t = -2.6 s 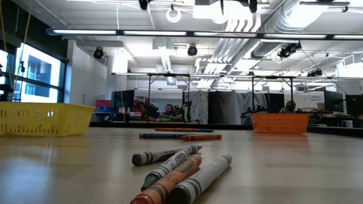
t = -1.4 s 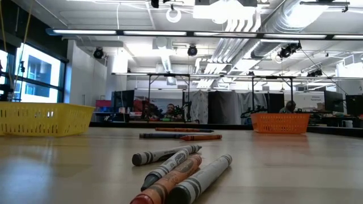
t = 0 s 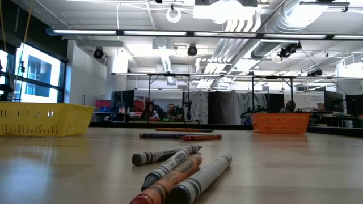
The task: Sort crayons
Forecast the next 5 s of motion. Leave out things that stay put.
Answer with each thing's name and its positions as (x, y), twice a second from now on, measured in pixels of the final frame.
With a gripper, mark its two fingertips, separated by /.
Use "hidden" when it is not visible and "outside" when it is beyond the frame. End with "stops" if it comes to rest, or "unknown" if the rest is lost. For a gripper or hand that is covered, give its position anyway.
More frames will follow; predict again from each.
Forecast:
robot's left gripper: outside outside outside outside outside (137, 8)/(137, 7) outside outside outside outside outside
robot's right gripper: outside outside outside outside outside (254, 23)/(255, 31) (254, 41)/(255, 47) (255, 53)/(255, 57) stops

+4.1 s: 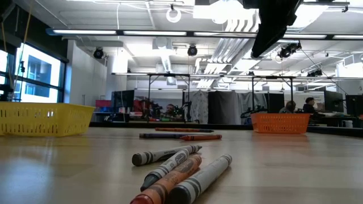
robot's left gripper: outside outside outside (122, 30)/(125, 21) (151, 41)/(154, 38) (165, 27)/(168, 23) (169, 16)/(172, 11) (169, 12)/(172, 6) (168, 11)/(171, 5) (168, 5)/outside outside
robot's right gripper: (254, 53)/(255, 57) (254, 53)/(254, 57) (259, 56)/(259, 59) (293, 63)/(293, 66) outside outside outside outside outside outside outside

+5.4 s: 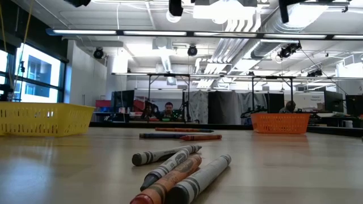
robot's left gripper: outside outside outside outside outside (228, 6)/(228, 6) (55, 1)/(55, 0) outside outside outside outside
robot's right gripper: (280, 5)/(280, 5) (260, 7)/(260, 7) (249, 2)/(249, 2) outside (246, 1)/(247, 3) outside/(284, 1) outside/(301, 6) (291, 1)/(287, 11) (293, 7)/(289, 16) outside/(359, 55) outside

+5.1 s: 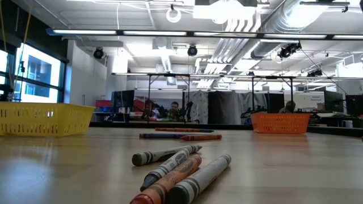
black crayon: hidden hidden hidden hidden hidden (272, 42) (269, 52) (268, 69) (268, 92) hidden hidden
robot's left gripper: outside outside outside outside outside outside (163, 14)/(166, 11) (167, 34)/(171, 34) (158, 48)/(161, 50) (151, 50)/(154, 51) (151, 50)/(154, 51)
robot's right gripper: outside outside outside outside outside (275, 44)/(275, 44) (263, 50)/(263, 50) (270, 70)/(270, 70) (265, 86)/(265, 86) (271, 104)/(271, 104) (272, 105)/(273, 104)

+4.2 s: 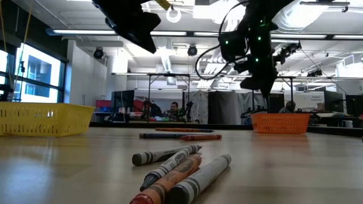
robot's right gripper: (266, 95)/(266, 95) (271, 104)/(272, 104) (272, 105)/(273, 104) (299, 92)/(299, 90) (338, 89)/(338, 87) outside outside (351, 120)/(354, 118) outside outside outside

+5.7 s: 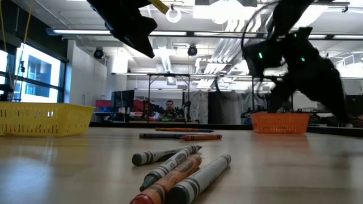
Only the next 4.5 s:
orange crayon: (357, 122) (272, 71) (237, 32) (233, 25) (223, 11) (213, 3) hidden hidden hidden (137, 43)
robot's left gripper: (150, 54)/(153, 56) (151, 56)/(154, 57) (177, 36)/(181, 37) (201, 11)/(206, 8) (205, 4)/outside outside outside outside outside (154, 40)/(154, 40)
robot's right gripper: (345, 121)/(345, 121) (254, 53)/(254, 53) (234, 23)/(234, 23) (233, 14)/(233, 15) (225, 2)/(225, 2) outside outside outside outside (247, 21)/(248, 24)

